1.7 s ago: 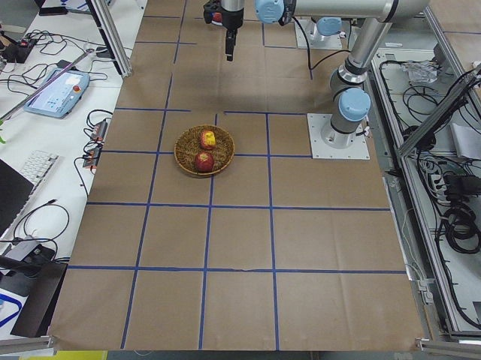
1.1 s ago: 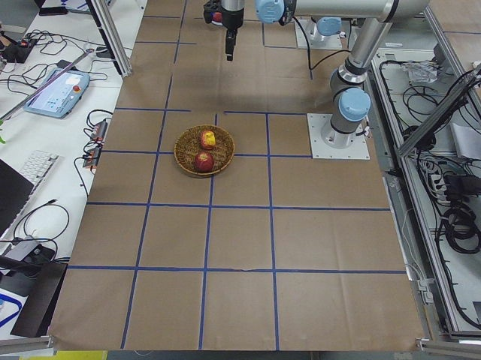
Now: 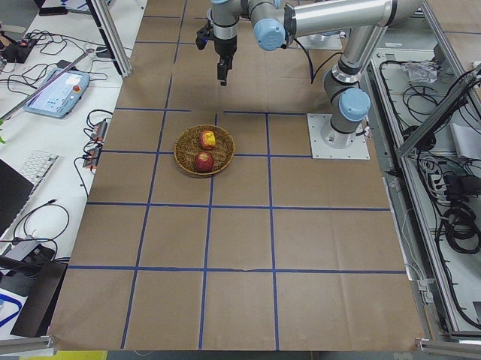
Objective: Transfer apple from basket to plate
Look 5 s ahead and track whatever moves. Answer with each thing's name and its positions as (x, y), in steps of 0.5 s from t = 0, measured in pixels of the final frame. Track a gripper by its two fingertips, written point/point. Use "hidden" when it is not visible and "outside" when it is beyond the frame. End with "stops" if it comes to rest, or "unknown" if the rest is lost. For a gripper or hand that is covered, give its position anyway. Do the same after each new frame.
red-yellow apple: (207, 139) (207, 139) (207, 139) (207, 139) (207, 139) (203, 122) (198, 102) (200, 85) (208, 75) (214, 70) (215, 71)
right gripper: (223, 85)/(221, 79) (216, 113)/(213, 107) (206, 133)/(206, 126) (201, 142)/(205, 134) (203, 146)/(208, 137) (200, 130)/(203, 120) (195, 108)/(198, 99) (199, 91)/(200, 82) (207, 82)/(208, 73) (213, 76)/(214, 67) (213, 78)/(215, 68)

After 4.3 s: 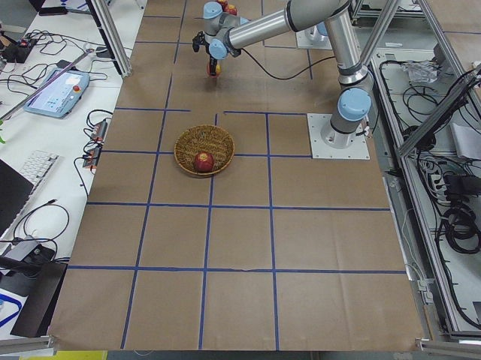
red-yellow apple: (213, 69) (214, 70) (215, 71) (215, 71) (215, 71) (215, 71) (215, 71) (215, 71) (214, 71) (213, 45) (212, 17)
right gripper: (213, 76)/(213, 67) (213, 77)/(214, 68) (215, 75)/(217, 65) (221, 64)/(221, 56) (226, 54)/(226, 47) (236, 50)/(235, 44) stops
left gripper: outside outside outside outside outside (219, 34)/(219, 29) (216, 55)/(217, 49) (214, 70)/(215, 63) (213, 76)/(215, 68) (213, 50)/(214, 43) (212, 22)/(213, 16)

